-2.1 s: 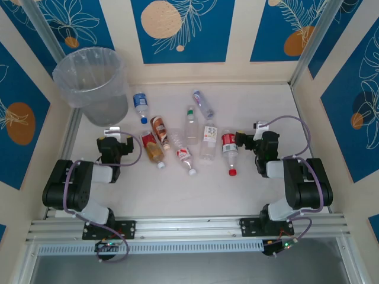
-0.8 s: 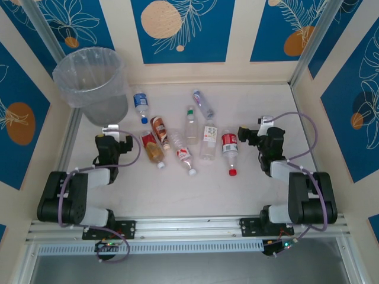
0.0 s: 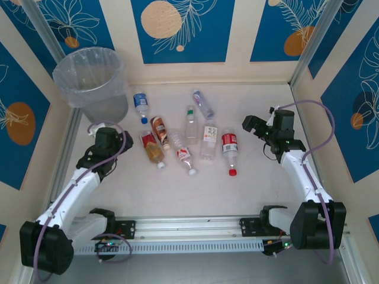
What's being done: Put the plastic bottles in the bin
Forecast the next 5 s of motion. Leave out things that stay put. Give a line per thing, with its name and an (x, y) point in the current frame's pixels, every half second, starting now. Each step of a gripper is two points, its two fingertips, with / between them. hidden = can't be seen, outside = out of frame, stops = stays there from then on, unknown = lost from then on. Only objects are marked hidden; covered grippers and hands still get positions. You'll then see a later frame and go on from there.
amber bottle with red label: (152, 148) (152, 148) (152, 148) (152, 148) (153, 147) (150, 143) (144, 137) (146, 112) (127, 77) (95, 53) (94, 58)
robot's left gripper: (106, 148)/(125, 137) (124, 160)/(145, 151) (143, 168)/(163, 162) (149, 168)/(165, 164) (156, 165)/(162, 163) (154, 165)/(160, 164) (145, 159)/(151, 157) (144, 132)/(150, 132) (128, 102)/(133, 101) (96, 77)/(102, 75) (92, 76)/(97, 74)
robot's right gripper: (248, 121)/(265, 129) (243, 121)/(260, 129) (232, 124)/(249, 128) (231, 122)/(248, 125) (231, 122)/(248, 125) (230, 122)/(247, 125) (220, 132)/(236, 136) (218, 131)/(235, 136) (211, 130)/(228, 134) (206, 132)/(224, 134) (206, 132)/(224, 133)

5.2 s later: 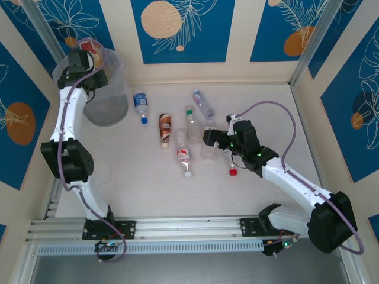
amber bottle with red label: (94, 60) (95, 60) (98, 73) (101, 101) hidden hidden hidden hidden hidden hidden hidden
clear bottle with red cap: (230, 150) (230, 150) (230, 150) (230, 150) (230, 150) (230, 150) (230, 150) (231, 149) (233, 146) (233, 134) (217, 126)
robot's left gripper: (97, 80)/(102, 78) (98, 79)/(105, 77) (100, 77)/(109, 74) (98, 77)/(110, 73) (98, 79)/(121, 74) (125, 100)/(145, 96) (124, 109)/(144, 104) (124, 110)/(144, 104) (125, 110)/(144, 105) (127, 112)/(147, 107) (133, 115)/(152, 110)
robot's right gripper: (206, 133)/(225, 134) (207, 134)/(226, 135) (205, 133)/(224, 134) (205, 134)/(224, 135) (211, 143)/(231, 144) (227, 156)/(246, 161) (226, 170)/(241, 175) (227, 171)/(237, 174) (229, 170)/(235, 172) (228, 161)/(233, 162) (215, 155)/(219, 155)

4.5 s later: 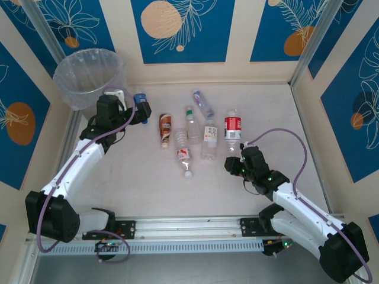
clear bottle with red cap: (233, 134) (217, 126) (198, 119) (186, 118) (177, 117) (178, 117) (177, 115) (177, 114) (176, 112) (172, 107) (153, 89)
robot's left gripper: (127, 112)/(147, 107) (134, 115)/(152, 110) (161, 117)/(175, 114) (175, 116)/(183, 112) (180, 109)/(185, 106) (181, 108)/(184, 106) (181, 108)/(184, 107) (180, 106)/(184, 104) (180, 102)/(184, 101) (176, 98)/(181, 97) (154, 80)/(161, 78)
robot's right gripper: (228, 161)/(233, 162) (214, 155)/(219, 155) (196, 148)/(200, 149) (183, 146)/(186, 146) (180, 147)/(182, 147) (179, 148)/(182, 147) (179, 148)/(184, 147) (180, 148)/(189, 147) (185, 152)/(198, 149) (192, 149)/(207, 143) (197, 147)/(212, 140)

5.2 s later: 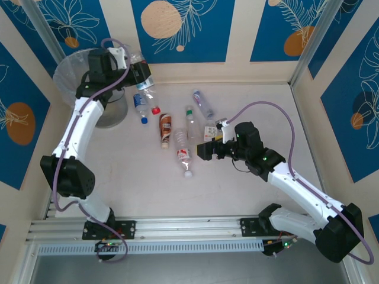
clear bottle with red cap: (143, 79) (111, 55) (100, 56) (89, 56) (93, 68) (98, 79) (100, 88) (102, 96) (104, 105) stops
robot's left gripper: (143, 72)/(150, 69) (104, 46)/(113, 42) (75, 36)/(86, 30) (77, 47)/(88, 43) (87, 56)/(98, 55) (96, 70)/(107, 71) (99, 79)/(112, 79) (98, 80)/(114, 79) (92, 74)/(111, 70) (87, 63)/(106, 55) (102, 72)/(120, 63)
robot's right gripper: (197, 146)/(212, 140) (198, 147)/(214, 141) (200, 147)/(216, 141) (201, 146)/(218, 141) (201, 147)/(218, 141) (202, 148)/(218, 143) (202, 148)/(218, 143) (202, 148)/(219, 143) (201, 148)/(218, 144) (204, 145)/(222, 143) (214, 143)/(232, 147)

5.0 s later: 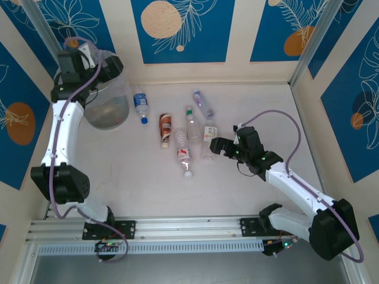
robot's left gripper: (102, 72)/(119, 63) (133, 98)/(151, 92) (133, 110)/(151, 104) (126, 114)/(145, 107) (124, 116)/(143, 110) (125, 117)/(144, 110) (129, 118)/(148, 112) (146, 120)/(164, 117) (172, 128)/(188, 129) (193, 132)/(206, 135) (201, 131)/(211, 134)
robot's right gripper: (214, 143)/(232, 147) (215, 146)/(233, 151) (211, 127)/(229, 131) (205, 123)/(218, 124) (204, 122)/(216, 123) (207, 123)/(214, 124) (208, 123)/(215, 123) (210, 117)/(216, 118) (208, 113)/(214, 115) (205, 108)/(211, 110) (204, 109)/(209, 111)

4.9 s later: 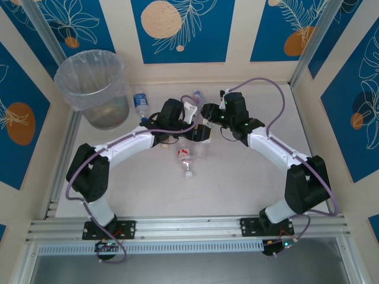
clear bottle with white label: (204, 135) (205, 135) (205, 135) (205, 134) (205, 133) (199, 128) (180, 112) (153, 91) (130, 78) (106, 65) (88, 54)
robot's left gripper: (201, 131)/(211, 134) (202, 132)/(209, 135) (202, 132)/(209, 134) (203, 130)/(210, 132) (202, 129)/(210, 132) (196, 124)/(204, 126) (174, 110)/(183, 110) (148, 86)/(158, 85) (117, 56)/(129, 55) (91, 48)/(103, 46) (77, 48)/(90, 45)
robot's right gripper: (203, 109)/(209, 111) (204, 110)/(210, 112) (203, 110)/(213, 113) (208, 105)/(224, 114) (221, 111)/(238, 120) (223, 123)/(240, 131) (221, 121)/(237, 128) stops

